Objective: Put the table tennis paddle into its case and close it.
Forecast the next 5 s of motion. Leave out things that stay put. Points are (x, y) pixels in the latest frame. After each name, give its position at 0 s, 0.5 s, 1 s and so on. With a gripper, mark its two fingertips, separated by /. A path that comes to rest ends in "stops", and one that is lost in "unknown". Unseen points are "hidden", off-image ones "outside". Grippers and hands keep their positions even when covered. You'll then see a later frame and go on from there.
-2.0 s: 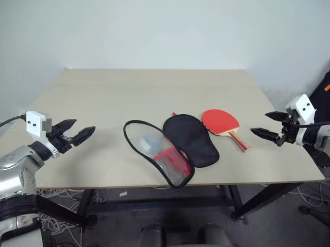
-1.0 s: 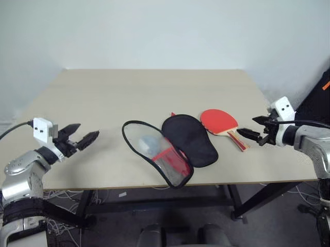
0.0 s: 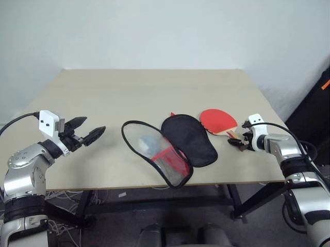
red table tennis paddle: (222, 127) (224, 123) (221, 107) (189, 127) (189, 132) (182, 134) (181, 134) (184, 135) (186, 135) stops
red and black paddle case: (170, 148) (170, 148) (168, 149) (170, 148) (170, 148) (168, 150) (167, 150) (168, 150) (169, 149) (174, 146) (179, 144)
left gripper: (87, 118)/(106, 127) (90, 120)/(108, 128) (94, 121)/(111, 130) (96, 121)/(113, 130) (96, 122)/(113, 131) (96, 123)/(113, 132) (96, 123)/(113, 132) (96, 124)/(113, 132) (96, 124)/(114, 132) (121, 125)/(132, 131) (145, 126)/(150, 131)
right gripper: (241, 134)/(227, 140) (239, 132)/(229, 136) (233, 119)/(226, 122) (203, 135)/(198, 143) (202, 140)/(197, 149) (195, 141)/(190, 150) (193, 141)/(189, 150) (194, 140)/(186, 150) (194, 138)/(180, 149) (213, 126)/(199, 137) (232, 114)/(217, 124)

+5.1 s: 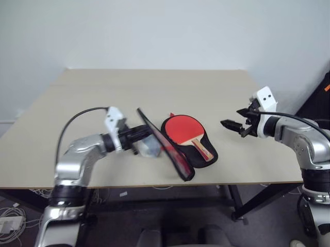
red and black paddle case: (180, 143) (185, 139) (188, 140) (189, 140) (189, 140) (189, 140) (189, 140) (189, 140) (189, 140) (190, 140) (193, 140)
blue and white plush zipper charm: (149, 146) (149, 146) (149, 146) (149, 146) (149, 146) (149, 146) (149, 146) (149, 146) (149, 146) (150, 146) (156, 143)
left gripper: (150, 126)/(153, 131) (172, 134)/(175, 137) (182, 147)/(186, 150) (187, 157)/(191, 159) (189, 158)/(193, 157) (190, 153)/(196, 150) (196, 138)/(202, 135) (193, 153)/(202, 148) (189, 166)/(202, 159) (187, 168)/(200, 158) (194, 164)/(207, 154)
right gripper: (236, 111)/(220, 122) (241, 103)/(223, 112) (241, 101)/(224, 109) (236, 104)/(219, 112) (232, 107)/(215, 115) (229, 110)/(212, 118) (229, 111)/(212, 118) (229, 113)/(212, 120) (229, 115)/(212, 121) (227, 116)/(210, 122) (226, 116)/(209, 122)

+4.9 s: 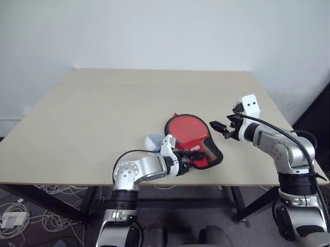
red table tennis paddle: (191, 136) (191, 136) (190, 137) (186, 138) (186, 153) (187, 161) stops
red and black paddle case: (193, 140) (193, 140) (191, 142) (186, 144) (186, 161) (187, 170) (188, 168) (187, 170) stops
blue and white plush zipper charm: (155, 144) (157, 143) (153, 144) (150, 144) (145, 146) stops
left gripper: (193, 165)/(206, 155) (196, 162)/(210, 152) (192, 161)/(196, 158) (186, 165)/(189, 163) (179, 182)/(183, 181) (179, 191)/(183, 191) (179, 187)/(186, 186) (162, 158)/(171, 161) (131, 114)/(144, 124) (129, 127)/(142, 135) (137, 130)/(148, 137)
right gripper: (226, 116)/(209, 122) (226, 116)/(209, 122) (226, 116)/(209, 122) (225, 116)/(208, 122) (223, 117)/(206, 123) (221, 117)/(204, 124) (221, 117)/(204, 124) (218, 118)/(203, 124) (211, 120)/(200, 126) (202, 127)/(196, 129) (200, 128)/(194, 130)

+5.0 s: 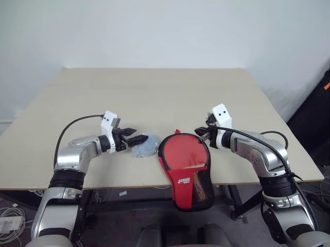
blue and white plush zipper charm: (146, 146) (150, 145) (152, 147) (150, 145) (147, 146) (143, 147) (132, 151) (131, 152) (130, 151) (133, 147) (137, 143)
left gripper: (137, 130)/(148, 137) (146, 134)/(157, 140) (150, 136)/(162, 144) (148, 136)/(158, 140) (145, 137)/(154, 141) (142, 139)/(151, 142) (133, 145)/(139, 147) (132, 146)/(139, 147) (130, 145)/(137, 147) (133, 140)/(140, 142) (138, 137)/(144, 139)
right gripper: (200, 128)/(194, 130) (200, 129)/(195, 131) (200, 129)/(195, 131) (201, 129)/(195, 131) (195, 134)/(190, 137) (189, 139)/(184, 142) (180, 146)/(175, 148) (177, 148)/(173, 150) (175, 149)/(171, 151) stops

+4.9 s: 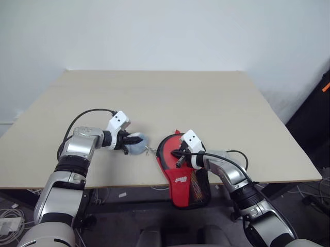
blue and white plush zipper charm: (136, 144) (139, 142) (142, 138) (149, 130) (158, 123) (172, 123) (186, 123) (194, 128) (191, 133) (190, 137) (191, 139)
left gripper: (137, 137)/(143, 139) (140, 135)/(146, 138) (143, 132)/(148, 134) (151, 124)/(156, 126) (162, 117)/(166, 120) (175, 118)/(179, 122) (188, 119)/(191, 124) (196, 123)/(197, 129) (194, 120)/(194, 133) (178, 106)/(180, 122) (168, 122)/(172, 131)
right gripper: (175, 150)/(171, 153) (175, 150)/(171, 152) (174, 147)/(169, 150) (175, 147)/(170, 150) (175, 147)/(170, 150) (175, 148)/(170, 150) (175, 148)/(171, 151) (175, 148)/(170, 151) (174, 149)/(170, 151) (184, 151)/(178, 155) (199, 135)/(190, 146)

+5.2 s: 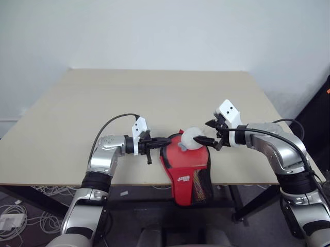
blue and white plush zipper charm: (192, 139) (191, 140) (189, 140) (188, 136) (188, 129) (187, 128) (187, 127) (184, 126) (185, 126) (199, 128) (211, 132)
left gripper: (168, 139)/(172, 142) (178, 148)/(182, 150) (178, 147)/(182, 150) (179, 146)/(183, 148) (183, 145)/(186, 147) (183, 147)/(187, 150) (182, 149)/(186, 152) (184, 148)/(188, 151) (185, 148)/(188, 150) (183, 150)/(186, 152) (183, 150)/(186, 153)
right gripper: (205, 123)/(193, 138) (198, 128)/(186, 141) (195, 132)/(185, 141) (192, 131)/(187, 135) (191, 125)/(186, 128) (191, 123)/(186, 126) (190, 122)/(185, 125) (188, 121)/(183, 125) (189, 121)/(184, 125) (203, 122)/(198, 126) (216, 127)/(210, 130)

